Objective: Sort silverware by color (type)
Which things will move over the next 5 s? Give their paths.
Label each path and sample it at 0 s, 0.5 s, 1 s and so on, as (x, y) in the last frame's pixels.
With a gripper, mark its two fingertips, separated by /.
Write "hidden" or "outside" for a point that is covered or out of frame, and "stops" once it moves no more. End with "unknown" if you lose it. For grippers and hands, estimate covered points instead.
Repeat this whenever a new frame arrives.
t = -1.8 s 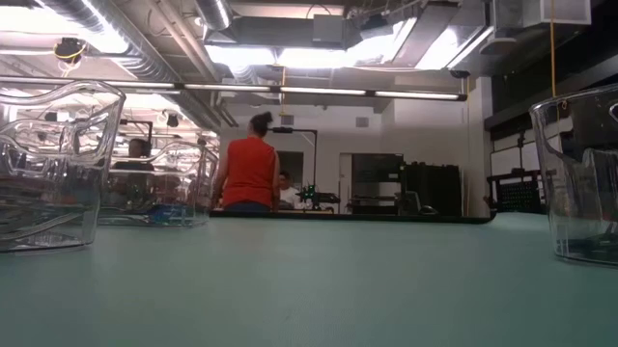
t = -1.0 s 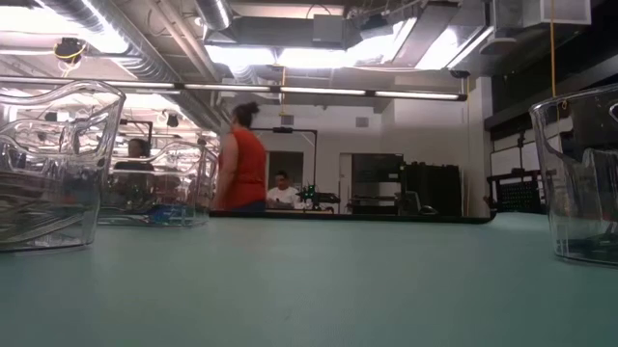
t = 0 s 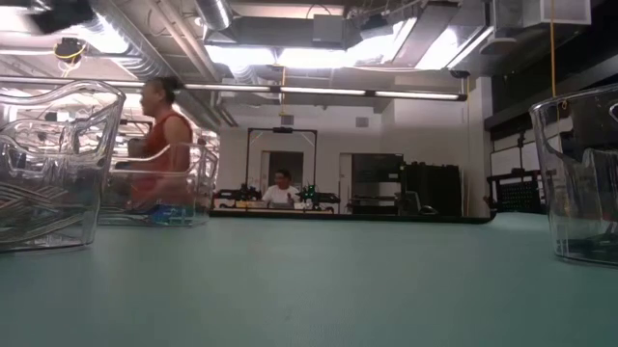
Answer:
robot's left gripper: outside outside outside outside outside (153, 21)/(151, 18) (159, 52)/(157, 50) (167, 68)/(166, 66) stops
robot's right gripper: outside outside outside outside outside outside outside outside (543, 19)/(535, 27) (544, 44)/(536, 52) (544, 54)/(535, 60)

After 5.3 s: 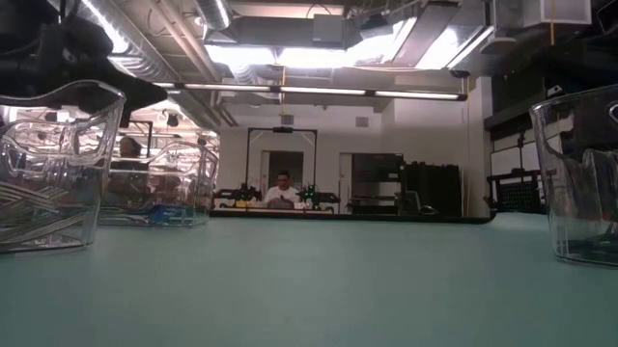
robot's right gripper: (544, 55)/(535, 60) (544, 55)/(535, 61) (538, 59)/(531, 63) (503, 79)/(499, 80) (496, 88)/(491, 89) (491, 94)/(487, 95) stops

